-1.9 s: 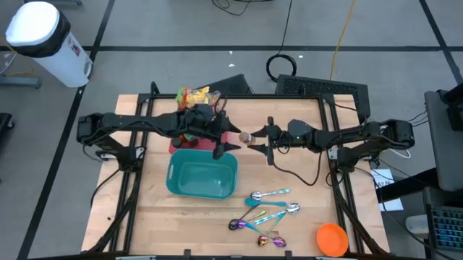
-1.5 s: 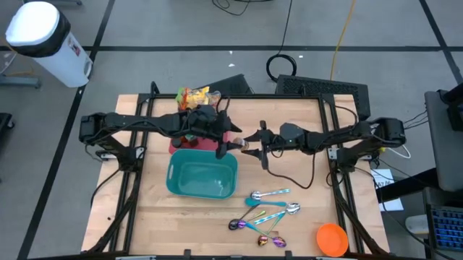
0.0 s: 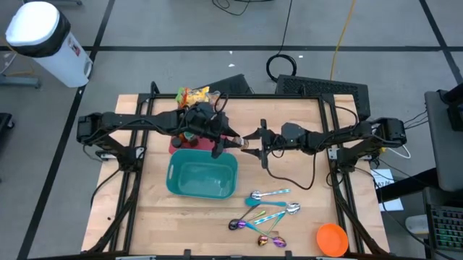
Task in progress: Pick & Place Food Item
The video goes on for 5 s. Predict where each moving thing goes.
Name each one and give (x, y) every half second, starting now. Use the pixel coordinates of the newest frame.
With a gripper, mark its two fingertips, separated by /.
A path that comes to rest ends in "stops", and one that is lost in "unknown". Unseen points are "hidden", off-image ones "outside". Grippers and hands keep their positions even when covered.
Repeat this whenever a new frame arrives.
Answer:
small spice jar: (241, 142) (215, 140) (207, 139) (207, 139) (207, 139) (207, 139) (207, 139) (207, 139) (207, 139) hidden (207, 139)
small silver spoon with patterned handle: (269, 194) (269, 194) (269, 194) (269, 194) (269, 194) (269, 194) (268, 185) (260, 158) (247, 144) stops
robot's left gripper: (239, 137)/(239, 145) (212, 131)/(212, 131) (201, 127)/(201, 127) (191, 153)/(191, 154) (193, 148)/(193, 148) (193, 144)/(193, 144) (193, 144)/(193, 144) (199, 132)/(200, 140) (218, 129)/(221, 142) (231, 128)/(234, 143) (231, 139)/(233, 154)
robot's right gripper: (241, 148)/(241, 139) (241, 150)/(242, 134) (250, 149)/(251, 133) (259, 168)/(257, 153) (275, 195)/(273, 180) (278, 195)/(277, 186) (278, 186)/(278, 186) (269, 155)/(270, 154) (246, 141)/(246, 141) stops

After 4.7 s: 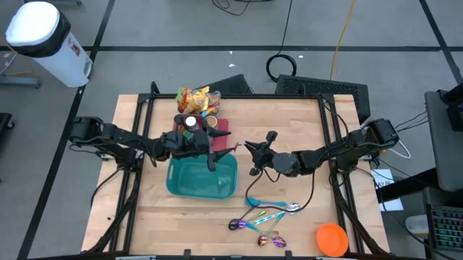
small silver spoon with patterned handle: (248, 147) (248, 143) (248, 143) (245, 144) (241, 144) (216, 161) (205, 178) (204, 185) stops
robot's left gripper: (231, 133)/(234, 148) (230, 134)/(233, 150) (231, 133)/(234, 148) (237, 127)/(242, 141) (235, 132)/(236, 133) (203, 149)/(204, 149) (206, 158)/(207, 159) (208, 153)/(213, 159) (203, 158)/(206, 169) (205, 152)/(208, 163) (205, 152)/(209, 162)
robot's right gripper: (245, 142)/(245, 142) (245, 140)/(245, 140) (243, 140)/(244, 140) (243, 141)/(243, 141) (243, 142)/(243, 142) (249, 145)/(253, 138) (251, 151)/(255, 144) (252, 156)/(257, 148) (262, 199)/(262, 188) (268, 206)/(268, 197) (265, 200)/(265, 199)

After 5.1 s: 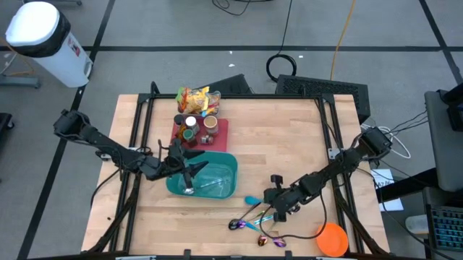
teal plastic spoon: (264, 201) (261, 179) (252, 158) (251, 154) (250, 156) (232, 162) (204, 170) (204, 172) (210, 176) (213, 178) (213, 178)
robot's left gripper: (205, 152)/(209, 162) (206, 149)/(209, 158) (216, 148)/(219, 157) (234, 149)/(238, 161) (235, 149)/(238, 157) (227, 151)/(227, 151) (195, 167)/(195, 167) (192, 164)/(193, 165) (194, 160)/(197, 164) (198, 160)/(202, 171) (197, 156)/(201, 167)
robot's right gripper: (266, 199)/(265, 198) (262, 176)/(262, 175) (247, 153)/(247, 152) (249, 154)/(249, 153) (248, 156)/(249, 155) (250, 159)/(253, 154) (263, 165)/(269, 155) (263, 165)/(269, 155) (263, 167)/(269, 157) (271, 204)/(272, 192) (277, 220)/(275, 210)

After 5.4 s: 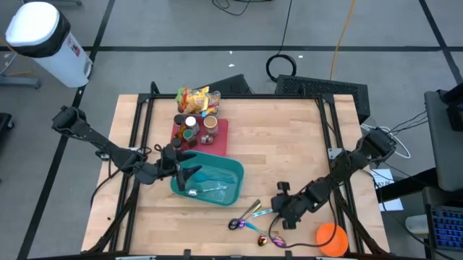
large silver spoon with blue patterned handle: (276, 209) (276, 202) (258, 169) (254, 162) (253, 161) (252, 159) (252, 158) (252, 159) (252, 158) (232, 166) (211, 161)
black spoon: (243, 216) (236, 208) stops
small purple spoon with gold handle: (248, 217) (243, 204) stops
robot's left gripper: (197, 155)/(202, 166) (198, 154)/(202, 166) (212, 154)/(215, 164) (228, 157)/(232, 170) (230, 154)/(233, 167) (231, 152)/(234, 161) (233, 155)/(234, 157) (233, 154)/(235, 162) (234, 157)/(235, 161) (218, 160)/(219, 162) (186, 160)/(187, 162)
robot's right gripper: (274, 212)/(273, 206) (275, 206)/(274, 205) (253, 168)/(253, 167) (246, 160)/(246, 159) (250, 158)/(250, 158) (248, 158)/(249, 158) (249, 158)/(249, 157) (248, 160)/(248, 159) (247, 158)/(248, 158) (255, 165)/(258, 158) (252, 205)/(250, 196)

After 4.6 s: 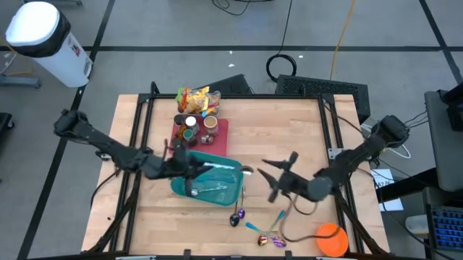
large silver spoon with blue patterned handle: (229, 168) (208, 160) (204, 159) (203, 162) (200, 171) (200, 170) (201, 170) (204, 173) (206, 177) stops
copper spoon with teal handle: (271, 228) (271, 228) (271, 228) (271, 228) (271, 228) (271, 228) (271, 228) (271, 228) (271, 228) (269, 226) (267, 217)
robot's left gripper: (214, 163)/(215, 165) (185, 160)/(185, 162) (185, 162)/(186, 164) (185, 162)/(186, 164) (182, 170)/(182, 172) (197, 168)/(199, 169) (201, 160)/(205, 164) (199, 156)/(207, 163) (204, 155)/(211, 164) stops
robot's right gripper: (258, 168)/(262, 160) (250, 202)/(249, 194) (237, 191)/(237, 184) (236, 179)/(237, 173) (240, 180)/(241, 174) (246, 179)/(246, 172) (248, 182)/(248, 175) (250, 191)/(249, 181) (270, 225)/(267, 214) (273, 228)/(270, 220) (270, 211)/(270, 211)

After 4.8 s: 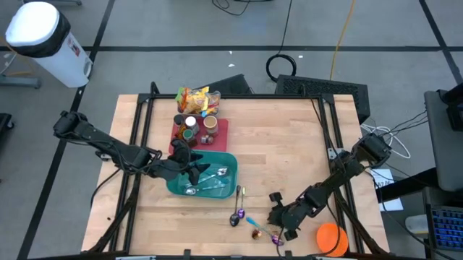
copper spoon with teal handle: (268, 224) (266, 208) (264, 192) (262, 176) (254, 173) (251, 169) stops
iridescent spoon with teal handle: (265, 231) (265, 225) (264, 220) (263, 214) stops
robot's left gripper: (204, 156)/(211, 164) (204, 156)/(211, 164) (204, 156)/(211, 164) (206, 153)/(213, 161) (222, 155)/(227, 164) (231, 163)/(235, 174) (231, 157)/(235, 168) (231, 158)/(235, 168) (232, 159)/(234, 162) stops
robot's right gripper: (271, 218)/(270, 215) (270, 204)/(270, 204) (275, 187)/(275, 187) (264, 174)/(264, 173) (249, 170)/(249, 170) stops

